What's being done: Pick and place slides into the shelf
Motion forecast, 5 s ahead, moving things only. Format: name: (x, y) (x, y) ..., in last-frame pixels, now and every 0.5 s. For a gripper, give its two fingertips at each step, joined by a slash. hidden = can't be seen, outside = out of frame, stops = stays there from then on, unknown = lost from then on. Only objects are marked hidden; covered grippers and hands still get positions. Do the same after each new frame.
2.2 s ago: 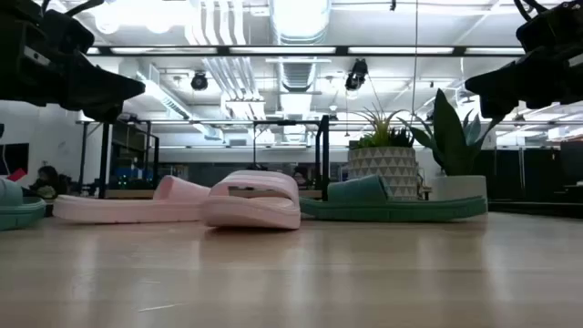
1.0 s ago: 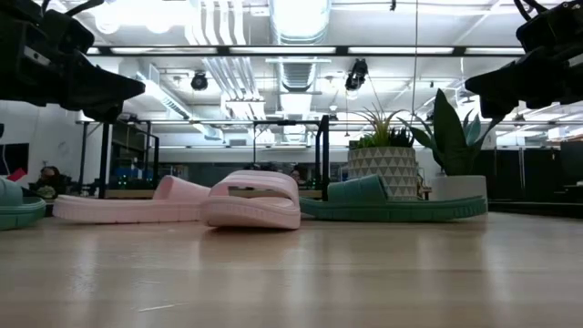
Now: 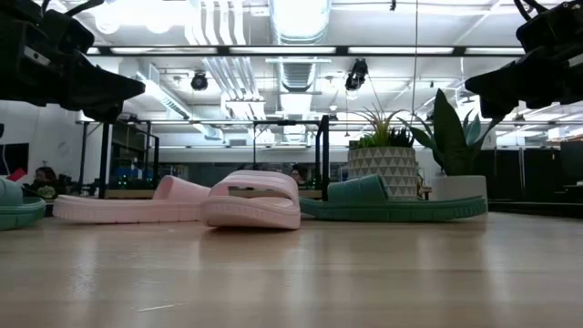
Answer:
robot's left gripper: (144, 95)/(144, 95) (144, 95)/(144, 95) (144, 95)/(144, 95) (144, 95)/(144, 95) (144, 95)/(144, 95) (145, 96)/(145, 96) (149, 80)/(149, 80) (159, 65)/(156, 60) (166, 43)/(163, 34) (165, 45)/(168, 40) (165, 46)/(168, 42)
robot's right gripper: (466, 87)/(466, 87) (466, 87)/(466, 87) (466, 87)/(466, 87) (466, 87)/(466, 87) (466, 87)/(466, 87) (464, 76)/(464, 76) (464, 49)/(463, 49) (455, 54)/(448, 57) (434, 70)/(428, 61) (401, 110)/(393, 102) (389, 169)/(381, 158)

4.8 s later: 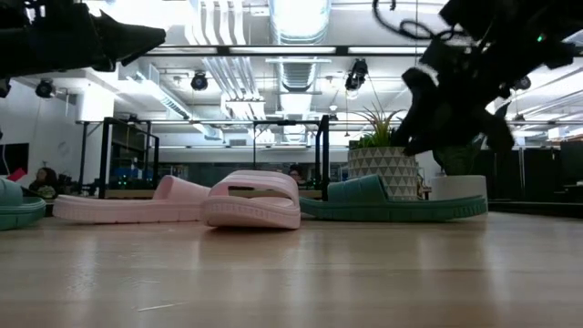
green slide sandal: (392, 202) (392, 203) (388, 200) (380, 189) (369, 149) (351, 93) (353, 91) (354, 90) (354, 87) (352, 84) (333, 82)
robot's left gripper: (165, 46)/(168, 42) (165, 46)/(168, 42) (165, 47)/(168, 43) (165, 47)/(168, 43) (167, 46)/(169, 46) (211, 50)/(213, 63) (257, 62)/(258, 78) (274, 77)/(273, 95) (273, 74)/(273, 91) (274, 82)/(274, 85) (261, 91)/(260, 93)
robot's right gripper: (401, 156)/(391, 146) (378, 180)/(371, 168) (364, 191)/(358, 180) (361, 172)/(360, 171) (353, 127)/(353, 127) (331, 77)/(331, 77) (333, 78)/(333, 78) (335, 78)/(335, 78) (332, 73)/(332, 73) (330, 71)/(330, 71) (345, 68)/(345, 64)

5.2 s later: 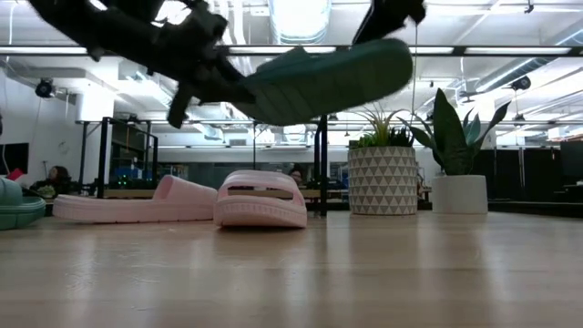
green slide sandal: (321, 82) (307, 60) (293, 37) (285, 27) (285, 26) (293, 28) (293, 44) (278, 78) (280, 127) (287, 152) (292, 162)
robot's left gripper: (250, 85)/(249, 88) (224, 62)/(224, 64) (224, 57)/(224, 59) (224, 53)/(224, 55) (224, 50)/(225, 55) (210, 55)/(218, 66) (199, 55)/(212, 66) (181, 57)/(195, 64) (174, 57)/(187, 64) (178, 63)/(190, 71) (183, 73)/(194, 83)
robot's right gripper: (354, 46)/(353, 42) outside outside outside outside outside (322, 31)/(323, 29) (293, 69)/(294, 66) (290, 117)/(290, 113) (298, 143)/(298, 139) (298, 154)/(297, 145)

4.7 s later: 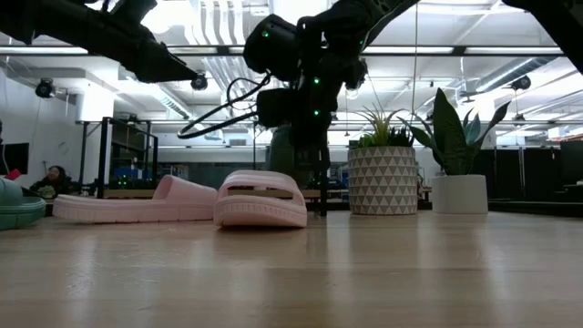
green slide sandal: (291, 158) (293, 165) (292, 174) (292, 174) (292, 174) (292, 174) (294, 174) (295, 174) (295, 172) (297, 171) (301, 173)
robot's left gripper: (180, 66)/(192, 75) (184, 75)/(195, 86) (187, 80)/(197, 92) (192, 72)/(199, 81) (187, 76)/(194, 83) (181, 70)/(188, 76) stops
robot's right gripper: (298, 147)/(298, 143) (299, 166)/(298, 155) (303, 172)/(302, 159) (284, 142)/(282, 131) (279, 149)/(276, 138) (277, 157)/(274, 146) (284, 165)/(281, 152) (282, 164)/(281, 157) (283, 161)/(283, 161) (285, 153)/(285, 153) (291, 157)/(291, 157)

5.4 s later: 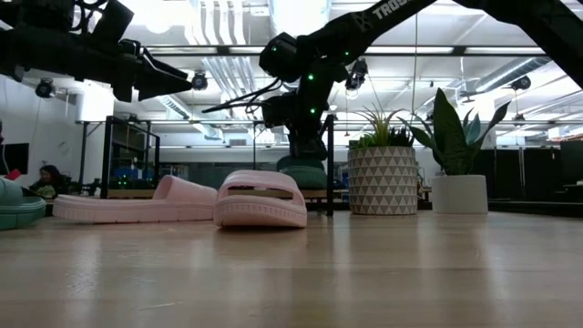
robot's left gripper: (182, 75)/(188, 82) (182, 76)/(188, 83) (182, 76)/(188, 83) (182, 77)/(188, 84) (183, 71)/(190, 77) (207, 70)/(208, 73) (153, 68)/(152, 68) (25, 72)/(13, 69) outside outside outside
robot's right gripper: (291, 158)/(290, 155) (291, 161)/(287, 148) (279, 124)/(281, 114) outside/(297, 6) (364, 2)/(359, 7) (390, 19)/(388, 22) (390, 23)/(389, 24) (387, 29)/(387, 30) stops

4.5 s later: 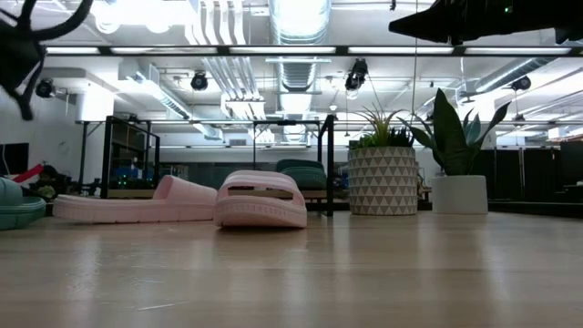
green slide sandal: (15, 206) (15, 206) (13, 200) (16, 187) (30, 152) (76, 117) (157, 103) (216, 103) (239, 126) (244, 158) (247, 172)
pink slide sandal: (146, 203) (146, 203) (146, 203) (150, 203) (161, 203) (169, 202) stops
robot's left gripper: outside outside outside outside (32, 114)/(32, 114) (96, 51)/(96, 51) (204, 62)/(204, 62) (228, 96)/(228, 96) (229, 116)/(229, 116) (235, 140)/(235, 140) (238, 156)/(238, 156)

